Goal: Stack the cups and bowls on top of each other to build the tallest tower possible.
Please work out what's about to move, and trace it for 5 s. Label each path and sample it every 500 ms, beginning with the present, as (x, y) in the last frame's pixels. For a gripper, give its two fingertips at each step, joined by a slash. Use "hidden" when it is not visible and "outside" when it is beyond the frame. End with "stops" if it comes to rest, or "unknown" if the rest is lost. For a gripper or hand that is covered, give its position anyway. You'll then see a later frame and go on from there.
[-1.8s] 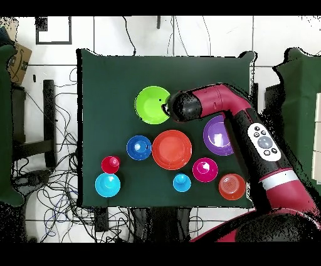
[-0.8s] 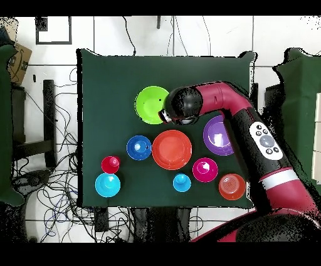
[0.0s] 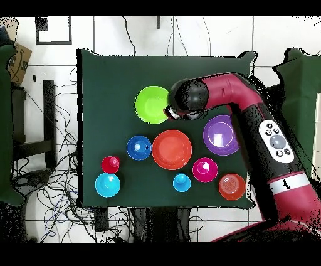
gripper: (174, 112)/(181, 105) (181, 107)/(188, 99) (180, 106)/(188, 99) (174, 107)/(181, 100) (177, 107)/(184, 99) (182, 106)/(187, 98) (184, 115)/(189, 105) (184, 117)/(187, 107) stops

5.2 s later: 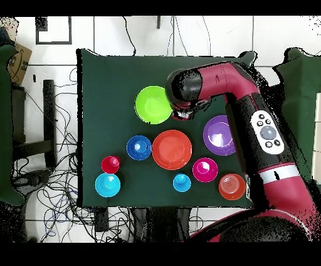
gripper: (183, 117)/(185, 107) (190, 118)/(191, 108) (198, 120)/(199, 110) (204, 126)/(204, 117) (206, 130)/(206, 120) (207, 138)/(207, 128) (208, 147)/(208, 137) (196, 142)/(197, 132) (189, 126)/(192, 117) (192, 125)/(195, 116) (191, 132)/(193, 122)

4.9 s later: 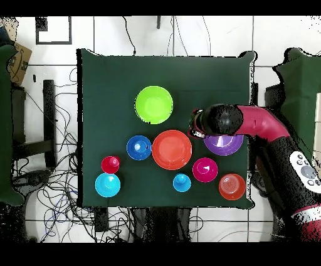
gripper: (191, 130)/(193, 121) (200, 137)/(199, 127) (199, 127)/(197, 118) (196, 98)/(201, 88) (201, 89)/(209, 82) (193, 104)/(201, 98) (194, 115)/(202, 108) (202, 118)/(209, 112) (202, 121)/(211, 116) (199, 130)/(207, 126) (199, 136)/(207, 132)

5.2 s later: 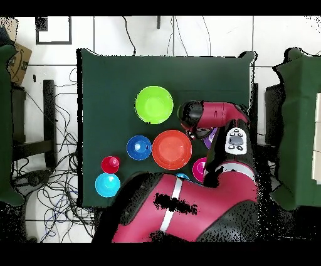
purple bowl: (223, 135) (223, 135) (223, 135) hidden hidden hidden hidden hidden (219, 101) (216, 99) (220, 103)
gripper: (199, 137)/(207, 133) (200, 137)/(208, 133) (202, 138)/(210, 134) (202, 139)/(210, 135) (202, 140)/(210, 135) (207, 136)/(208, 135) (209, 135)/(209, 134) (210, 130)/(210, 130) (209, 116)/(209, 116) (202, 112)/(202, 112) (206, 116)/(206, 116)

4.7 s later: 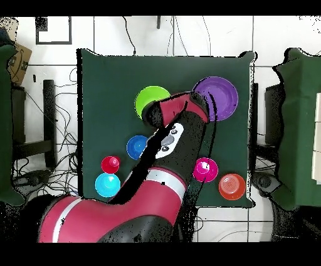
purple bowl: (216, 99) (222, 106) (221, 108) (216, 105) (210, 102) (199, 101) (183, 97) (170, 96) (162, 97) (159, 101) (158, 100)
gripper: (203, 112)/(203, 112) (208, 118)/(208, 118) (207, 121)/(207, 121) (199, 117)/(199, 117) (194, 112)/(194, 112) (183, 112)/(183, 112) (164, 106)/(164, 106) (153, 104)/(153, 104) (147, 106)/(147, 106) (145, 109)/(145, 109) (144, 109)/(144, 109)

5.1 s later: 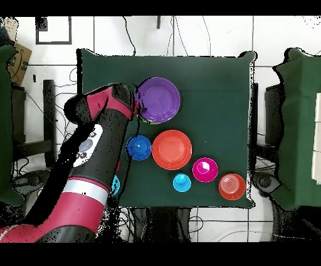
purple bowl: (158, 100) (157, 99) (156, 98) (156, 99) (154, 101) (153, 101) (155, 101) (155, 102) (151, 102) stops
gripper: (144, 109)/(144, 109) (143, 106)/(143, 106) (142, 105)/(142, 105) (142, 106)/(142, 106) (140, 110)/(147, 108) (140, 110)/(148, 107) (140, 108)/(147, 106) (137, 103)/(145, 100) (133, 96)/(142, 93) (132, 96)/(141, 94) (133, 99)/(142, 97)

